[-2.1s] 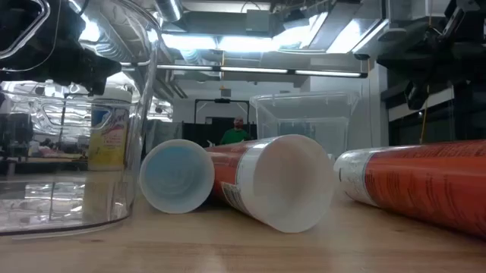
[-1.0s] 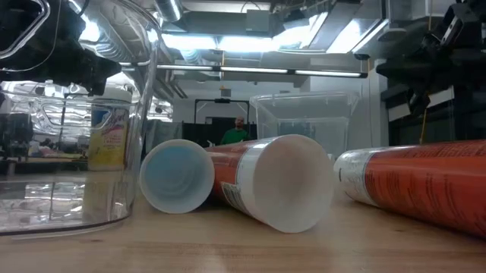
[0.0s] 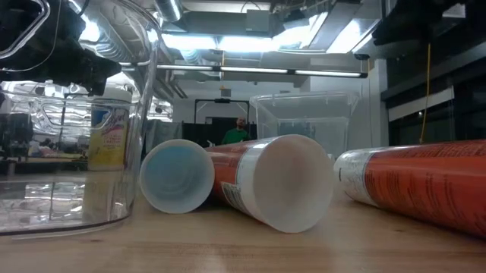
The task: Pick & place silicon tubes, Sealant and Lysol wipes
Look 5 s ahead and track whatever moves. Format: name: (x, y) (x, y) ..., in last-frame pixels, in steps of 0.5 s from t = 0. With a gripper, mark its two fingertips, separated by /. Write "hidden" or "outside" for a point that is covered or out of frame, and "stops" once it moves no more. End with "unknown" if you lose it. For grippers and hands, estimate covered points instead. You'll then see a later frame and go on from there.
robot's right gripper: (372, 38)/(374, 45) (377, 32)/(380, 39) (387, 29)/(391, 36) (399, 45)/(404, 50) (415, 85)/(424, 89) (429, 127)/(441, 130) (445, 151)/(457, 155) (448, 168)/(460, 172) (449, 183)/(459, 183) (444, 198)/(451, 195) (447, 202)/(453, 199)

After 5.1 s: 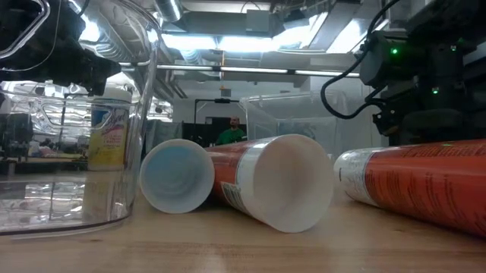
blue and white sealant tube: hidden hidden hidden (402, 159) (402, 152) (402, 141) (417, 139) hidden hidden hidden hidden
clear plastic bin: (293, 133) (293, 133) (293, 133) (291, 133) (285, 133) (279, 133) stops
robot's right gripper: (448, 202)/(453, 199) (449, 202)/(453, 199) (444, 198)/(451, 197) (427, 190)/(436, 191) (405, 176)/(414, 179) (395, 153)/(403, 159) (424, 149)/(430, 154) (455, 165)/(463, 168) outside outside outside

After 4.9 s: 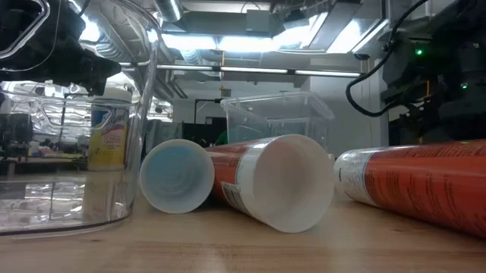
blue and white sealant tube: hidden (421, 148) (405, 116) (381, 83) (368, 54) (359, 31) (355, 13) (350, 6) (342, 2) (321, 3) (292, 6)
robot's right gripper: outside (448, 169)/(455, 173) (393, 131)/(403, 136) (367, 101)/(378, 104) (353, 73)/(364, 76) (339, 41)/(346, 48) (336, 19)/(335, 32) (339, 10)/(335, 26) (327, 5)/(327, 17) (304, 3)/(307, 8) (271, 10)/(276, 14)

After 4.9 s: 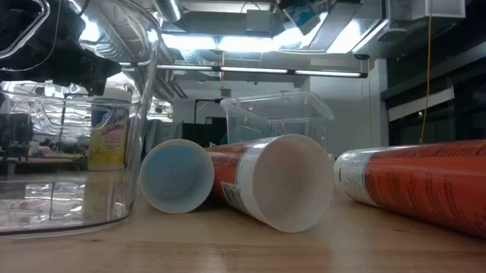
blue and white sealant tube: (298, 5) (270, 11) (252, 17) (248, 20) (248, 24) (259, 50) (273, 61) (286, 76) (305, 82) (318, 81) (311, 80)
clear plastic bin: (277, 133) (277, 133) (277, 133) (277, 133) (277, 133) (277, 133) (277, 133) (277, 133) (281, 133) (291, 133) (296, 133)
robot's right gripper: (278, 9)/(282, 13) (260, 27)/(269, 34) (241, 27)/(248, 40) (234, 26)/(239, 44) (236, 35)/(241, 51) (246, 69)/(257, 79) (262, 77)/(274, 85) (269, 87)/(281, 96) (293, 99)/(305, 104) (314, 108)/(326, 110) (290, 91)/(300, 98)

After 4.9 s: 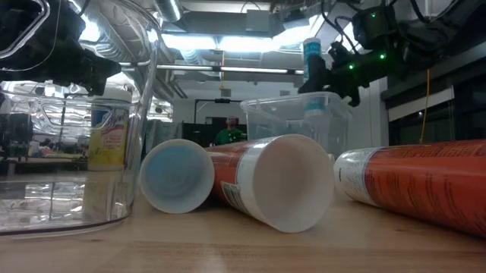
blue and white sealant tube: (314, 80) (302, 76) (311, 68) (344, 69) (344, 69) (342, 66) (336, 65) (334, 76) (342, 85) (355, 96) (364, 107)
clear plastic bin: (296, 133) (295, 133) (301, 133) (344, 132) (353, 132) (358, 132) stops
robot's right gripper: (296, 92)/(307, 99) (279, 91)/(287, 100) (299, 79)/(303, 93) (353, 93)/(359, 102) (347, 89)/(357, 97) (329, 67)/(340, 77) (323, 81)/(338, 87) (322, 94)/(337, 98) (332, 102)/(348, 105) (346, 111)/(363, 114) (357, 122)/(375, 126)

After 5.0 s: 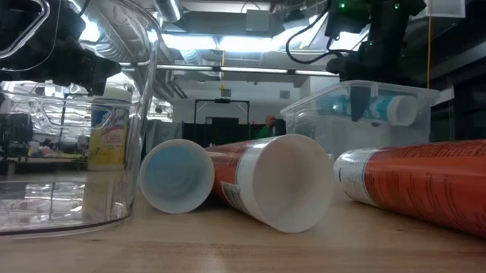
blue and white sealant tube: (364, 107) (387, 109) (388, 119) (388, 130) (389, 138) hidden hidden hidden hidden hidden hidden
clear plastic bin: (359, 131) (375, 131) (378, 131) (381, 130) (381, 130) (371, 131) (361, 132) stops
robot's right gripper: (357, 122)/(375, 126) (380, 127)/(400, 129) (379, 141)/(398, 141) (377, 147)/(396, 147) (373, 151)/(396, 149) (357, 143)/(374, 144) (336, 109)/(349, 112) (317, 76)/(317, 77) (283, 42)/(284, 43) (326, 16)/(326, 16) (437, 70)/(437, 71)

